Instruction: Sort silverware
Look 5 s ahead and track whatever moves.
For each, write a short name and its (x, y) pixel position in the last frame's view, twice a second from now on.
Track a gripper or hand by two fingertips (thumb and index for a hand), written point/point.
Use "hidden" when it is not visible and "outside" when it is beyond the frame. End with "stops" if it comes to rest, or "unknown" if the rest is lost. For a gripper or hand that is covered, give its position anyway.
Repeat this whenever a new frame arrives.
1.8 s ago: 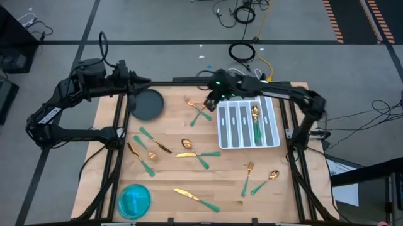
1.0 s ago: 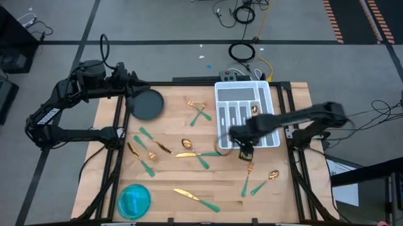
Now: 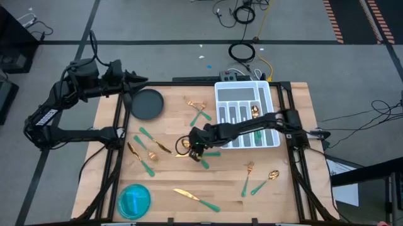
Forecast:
gold spoon with green handle: (195, 153) (195, 153) (195, 153) (197, 148) (199, 138) (220, 121) (239, 113) (252, 119) (255, 123) stops
robot's right gripper: (193, 148)/(196, 142) (191, 149)/(195, 143) (189, 149)/(193, 143) (192, 146)/(192, 145) (189, 133)/(189, 133) (212, 112)/(212, 112) (237, 104)/(237, 104) (256, 109)/(256, 109) (259, 110)/(259, 110) (260, 110)/(260, 110) (261, 113)/(261, 113)

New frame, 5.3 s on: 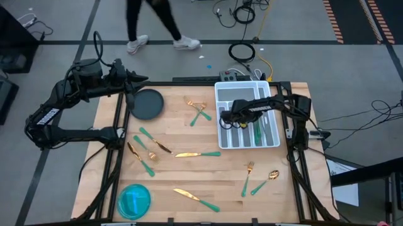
robot's left gripper: (148, 78)/(150, 82) (148, 78)/(150, 82) (148, 78)/(150, 82) (155, 88)/(155, 92) (157, 126)/(158, 129) (153, 142)/(153, 145) (152, 151)/(151, 154) (139, 141)/(139, 144) (149, 141)/(152, 142) (146, 149)/(149, 149) (145, 149)/(148, 148)
robot's right gripper: (259, 113)/(259, 113) (257, 115)/(259, 114) (254, 117)/(257, 114) (237, 105)/(241, 102) (251, 103)/(255, 99) (253, 107)/(256, 103) (254, 112)/(257, 107) (262, 109)/(264, 103) (263, 109)/(266, 103) (264, 115)/(267, 105) (264, 115)/(267, 104)

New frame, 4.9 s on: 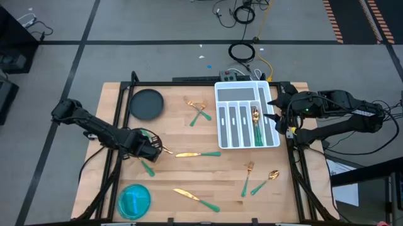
gold fork with green handle: hidden hidden hidden hidden hidden hidden hidden hidden (207, 136) (208, 140) (210, 144)
gold knife with green handle: (156, 141) (156, 141) (156, 141) (156, 141) (160, 139) (165, 138) stops
robot's left gripper: (144, 149)/(148, 148) (146, 150)/(149, 149) (148, 151)/(151, 150) (145, 152)/(149, 150) (149, 151)/(152, 150) (162, 151)/(162, 151) (183, 128)/(183, 128) (211, 115)/(211, 115) (210, 139)/(210, 139) (205, 146)/(205, 146) (208, 147)/(208, 147)
robot's right gripper: (264, 115)/(267, 104) (264, 115)/(267, 104) (264, 115)/(267, 105) (264, 115)/(267, 105) (262, 114)/(266, 104) (263, 113)/(266, 104) (261, 113)/(263, 104) (247, 110)/(247, 102) (254, 115)/(254, 106) (243, 133)/(240, 124) (229, 144)/(224, 137)

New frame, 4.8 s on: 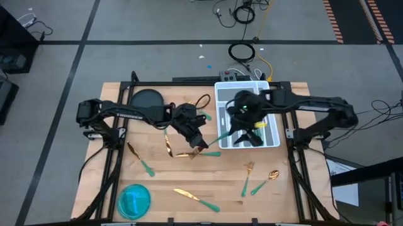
gold fork with green handle: (210, 144) (210, 144) (211, 144) (212, 143) (213, 141) (214, 139) (219, 124) (228, 106) (244, 108) (246, 112) (247, 117)
robot's left gripper: (208, 148)/(208, 148) (209, 146)/(209, 146) (210, 147)/(210, 147) (211, 145)/(211, 145) (212, 145)/(212, 145) (212, 141)/(212, 144) (209, 122)/(210, 125) (207, 104)/(208, 107) (205, 96)/(207, 99) stops
robot's right gripper: (234, 143)/(229, 135) (225, 144)/(220, 137) (219, 139)/(215, 132) (220, 141)/(217, 136) (219, 138)/(219, 138) (219, 136)/(219, 136) (220, 125)/(220, 125) (228, 108)/(228, 108) (242, 109)/(242, 109) (244, 117)/(244, 117) (246, 123)/(246, 123)

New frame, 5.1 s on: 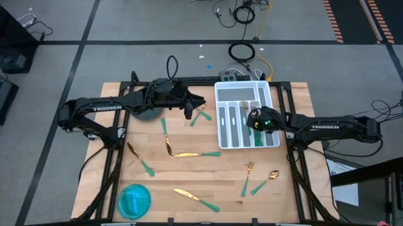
gold fork with green handle: (247, 118) (246, 124) (246, 126) stops
robot's left gripper: (204, 98)/(206, 101) (204, 98)/(206, 101) (204, 99)/(205, 102) (203, 100)/(205, 103) (197, 100)/(199, 103) (195, 107)/(199, 108) (199, 112)/(200, 115) (197, 104)/(197, 109) (193, 98)/(193, 102) (196, 103)/(195, 106) (197, 105)/(195, 109)
robot's right gripper: (246, 124)/(246, 124) (244, 128)/(244, 128) (243, 130)/(244, 131) (242, 130)/(245, 131) (247, 123)/(251, 122) (256, 100)/(260, 98) (259, 102)/(264, 100) stops

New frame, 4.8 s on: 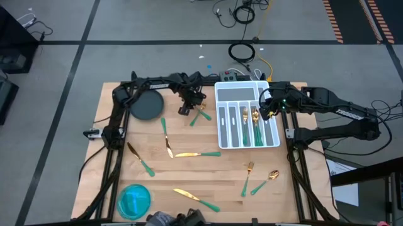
gold fork with green handle: (198, 109) (199, 107) (191, 103) (182, 95) (192, 86) (218, 94) (233, 105) (239, 110) (244, 116) (244, 122) (244, 123)
gloved human hand: (176, 222)/(172, 217) (176, 222)/(172, 216) (171, 221)/(167, 214) (163, 218)/(160, 209) (175, 217)/(171, 207) outside outside outside outside outside outside
robot's left gripper: (195, 106)/(193, 109) (196, 106)/(195, 107) (186, 107)/(186, 107) (176, 92)/(176, 93) (184, 76)/(184, 77) (216, 88)/(216, 88) (230, 101)/(230, 101) (247, 106)/(247, 106) (244, 116)/(244, 116) (243, 122)/(243, 122) (243, 124)/(242, 124)

